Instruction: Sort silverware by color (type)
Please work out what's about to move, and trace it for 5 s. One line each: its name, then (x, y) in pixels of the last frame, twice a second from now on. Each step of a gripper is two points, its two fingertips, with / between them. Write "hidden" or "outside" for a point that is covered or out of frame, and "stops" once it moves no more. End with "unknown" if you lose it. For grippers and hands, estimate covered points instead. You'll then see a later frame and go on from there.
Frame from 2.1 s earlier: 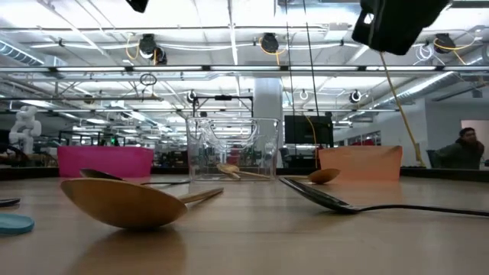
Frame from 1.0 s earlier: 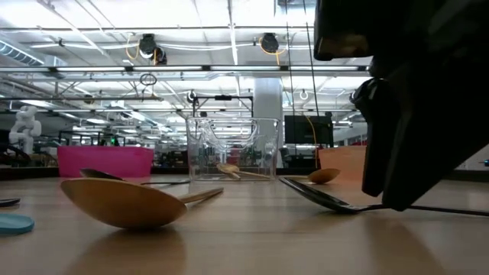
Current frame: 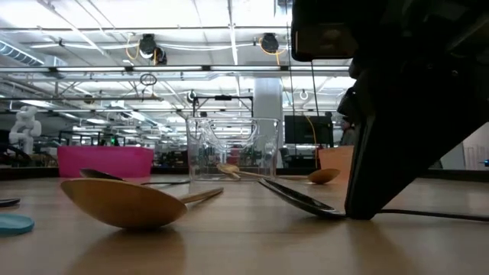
black metal spoon: (374, 208) (368, 134) (349, 90) (340, 104) (351, 115) (355, 118) (355, 119) (351, 132) (350, 137) hidden hidden
robot's left gripper: outside outside (171, 23)/(171, 23) (177, 60)/(178, 61) (168, 78)/(169, 80) (159, 88)/(160, 89) (157, 90)/(158, 91) (155, 92)/(156, 93) (154, 92)/(155, 93) (154, 92)/(155, 94) (150, 95)/(151, 96)
robot's right gripper: outside (351, 131)/(351, 131) (324, 88)/(324, 88) (322, 107)/(322, 107) (340, 118)/(340, 118) (347, 121)/(347, 121) (347, 123)/(347, 123) (345, 133)/(345, 133) (343, 140)/(343, 140) (341, 139)/(344, 140) (332, 131)/(337, 132)

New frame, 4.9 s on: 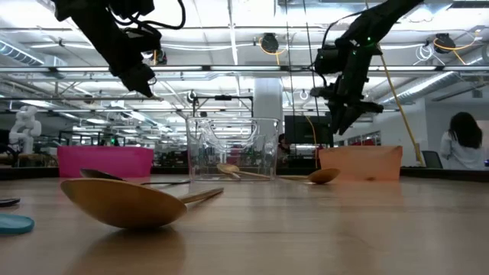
brown wooden spoon: (307, 176) (307, 176) (307, 176) (307, 176) (307, 176) (303, 176) (297, 175) (315, 151) (335, 115) (320, 67) (306, 35)
clear plastic bin: (233, 149) (233, 149) (233, 149) (233, 149) (233, 149) (233, 149) (233, 149) (228, 148) (221, 147) stops
light wooden spoon: (240, 172) (240, 172) (240, 172) (240, 172) (240, 172) (240, 172) (240, 172) (227, 171) (219, 172) stops
robot's left gripper: (152, 94)/(153, 96) (150, 100)/(151, 100) (148, 95)/(148, 94) (145, 72)/(145, 71) (170, 60)/(171, 60) (172, 63)/(173, 62) (175, 59)/(175, 59) (183, 46)/(183, 46) (191, 23)/(190, 22) (201, 2)/outside (226, 22)/(220, 15)
robot's right gripper: (335, 135)/(340, 136) (308, 97)/(311, 100) (303, 89)/(305, 92) (313, 95)/(313, 98) (331, 142)/(326, 143) (327, 176)/(319, 173) (320, 191)/(319, 190) (338, 145)/(338, 146) (374, 80)/(374, 80) (374, 22)/(373, 23) outside

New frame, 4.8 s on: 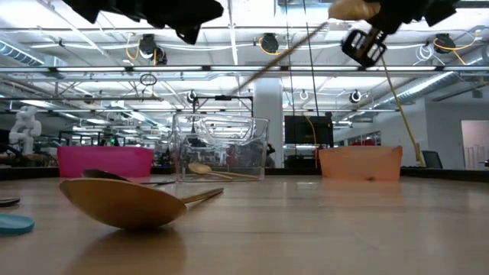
brown wooden spoon: (310, 37) (299, 31) (284, 39) (280, 35) (270, 31) (246, 42) (223, 52) (217, 51) (213, 40) (200, 42) (198, 32)
robot's left gripper: (219, 10)/(216, 7) (229, 33)/(221, 23) (254, 36)/(248, 27) (261, 42)/(256, 34) (259, 41)/(258, 39) (255, 40)/(255, 39) (207, 61)/(208, 62) (202, 57)/(202, 58) (203, 38)/(202, 40) (188, 41)/(187, 43) (189, 32)/(188, 33)
robot's right gripper: outside outside (338, 7)/(338, 7) (334, 4)/(334, 4) (325, 5)/(324, 6) (308, 23)/(301, 35) (302, 56)/(303, 67) (283, 53)/(283, 61) (268, 37)/(264, 41) (264, 39)/(260, 44) (238, 41)/(236, 43)

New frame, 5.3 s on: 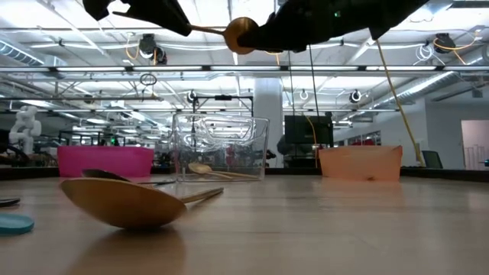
brown wooden spoon: (200, 29) (205, 29) (218, 60) (230, 80) (231, 81) (228, 76) (229, 70) (229, 66) (227, 63) (245, 52) (255, 33)
robot's left gripper: (189, 31)/(188, 32) (194, 29)/(191, 33) (194, 32)/(191, 32) (221, 53)/(219, 52) (223, 67)/(222, 66) (215, 59)/(213, 59) (211, 26)/(208, 19) (220, 69)/(214, 58) (210, 73)/(207, 67) (226, 61)/(225, 60) (234, 48)/(234, 48)
robot's right gripper: (236, 43)/(234, 44) (238, 48)/(238, 47) (263, 86)/(263, 86) (273, 82)/(273, 82) (274, 83)/(274, 83) (273, 78)/(273, 78) (275, 62)/(275, 61) (279, 58)/(279, 58) (279, 57)/(279, 57) (280, 55)/(274, 48) (291, 13)/outside

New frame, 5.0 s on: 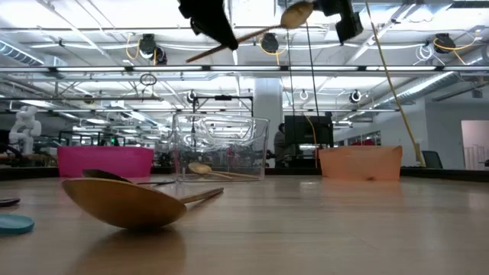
brown wooden spoon: (255, 33) (246, 16) (243, 15) (245, 19) (240, 26) (229, 35) (224, 37) (218, 40) (219, 44) (222, 52) (214, 61)
robot's left gripper: (234, 48)/(234, 48) (235, 24)/(236, 24) (229, 18)/(231, 17) (244, 25)/(245, 25) (237, 33)/(239, 33) (206, 49)/(207, 49) (208, 49)/(210, 49) (215, 46)/(217, 46) (215, 49)/(216, 48) (208, 37)/(216, 37) (171, 15)/(179, 16)
robot's right gripper: (291, 13)/outside outside (303, 22)/(305, 25) (284, 10)/(286, 14) (268, 11)/(271, 14) (260, 30)/(264, 34) (221, 25)/(230, 31) (212, 30)/(221, 36) (215, 31)/(216, 32) (225, 39)/(225, 39) (219, 53)/(219, 53)

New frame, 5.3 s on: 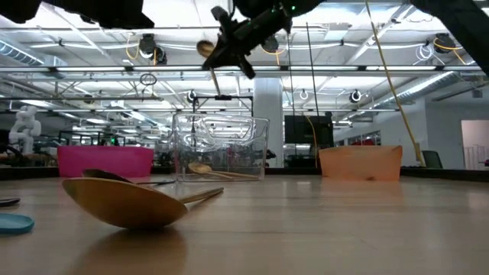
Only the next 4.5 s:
brown wooden spoon: (210, 66) (209, 120) (212, 137) (213, 139) (215, 147) (214, 171) stops
robot's left gripper: (147, 23)/(155, 24) (148, 36)/(156, 38) (147, 38)/(155, 41) (147, 39)/(155, 42) (147, 39)/(155, 42) (148, 41)/(155, 44) (149, 43)/(156, 45) (150, 41)/(157, 42) (157, 45)/(163, 38) (157, 52)/(157, 30)
robot's right gripper: (206, 67)/(206, 67) (203, 120)/(204, 121) (205, 139)/(206, 140) (208, 142)/(209, 143) (207, 142)/(211, 144) (206, 131)/(212, 135) (210, 92)/(214, 95) (261, 93)/(264, 97) (288, 79)/(289, 83) (288, 78)/(289, 82)

